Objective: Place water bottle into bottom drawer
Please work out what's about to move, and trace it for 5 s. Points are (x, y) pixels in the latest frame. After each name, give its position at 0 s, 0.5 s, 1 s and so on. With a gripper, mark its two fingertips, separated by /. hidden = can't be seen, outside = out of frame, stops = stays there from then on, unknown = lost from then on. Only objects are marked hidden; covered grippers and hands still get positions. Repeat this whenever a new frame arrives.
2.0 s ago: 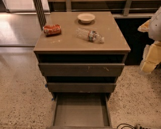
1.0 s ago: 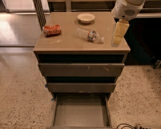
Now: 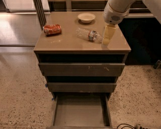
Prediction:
clear plastic water bottle: (90, 36) (90, 36) (90, 36) (90, 36) (90, 36) (90, 36) (90, 36) (91, 36) (93, 38) stops
robot gripper with yellow fingers: (104, 47)/(105, 18) (100, 47)/(100, 19) (96, 45)/(98, 19) (93, 44)/(96, 20) (91, 44)/(94, 21) (88, 46)/(92, 24) (87, 48)/(90, 26) (85, 50)/(88, 28) (85, 50)/(88, 29) (84, 48)/(86, 35) (84, 47)/(86, 36)

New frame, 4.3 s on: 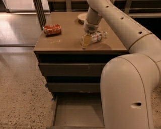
clear plastic water bottle: (93, 38) (94, 38) (94, 39) (95, 33) (97, 31) (101, 34) (101, 38) (100, 43) (97, 54) (95, 65) (94, 69)
robot gripper with yellow fingers: (84, 48)/(87, 35) (84, 47)/(86, 35) (84, 48)/(86, 36) (85, 41)/(86, 29) (88, 39)/(88, 25) (91, 43)/(90, 28) (91, 47)/(90, 31) (89, 51)/(89, 36) (87, 63)/(86, 48) (85, 75)/(84, 60) (84, 78)/(83, 64)

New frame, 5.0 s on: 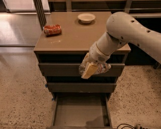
clear plastic water bottle: (94, 69) (94, 74) (90, 83) (86, 93) (85, 97) (86, 98) (88, 102) (90, 107) (91, 110) (90, 110) (89, 111)
robot gripper with yellow fingers: (84, 78)/(83, 64) (82, 83)/(81, 69) (77, 92)/(77, 78) (72, 103)/(73, 89) (71, 106)/(72, 93) (72, 107)/(73, 94) (74, 110)/(75, 98) (77, 113)/(78, 103) (78, 114)/(79, 105) stops

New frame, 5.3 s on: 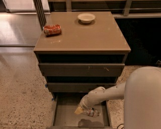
clear plastic water bottle: (88, 111) (86, 111) (85, 112) (84, 113) hidden hidden (88, 120) (88, 120) (88, 120) (87, 121) (87, 121)
robot gripper with yellow fingers: (76, 113)/(78, 105) (75, 112)/(77, 104) (75, 111)/(77, 105) (75, 112)/(78, 106) (75, 115)/(79, 109) (76, 115)/(80, 110) (78, 116)/(82, 111) (78, 116)/(82, 111) stops

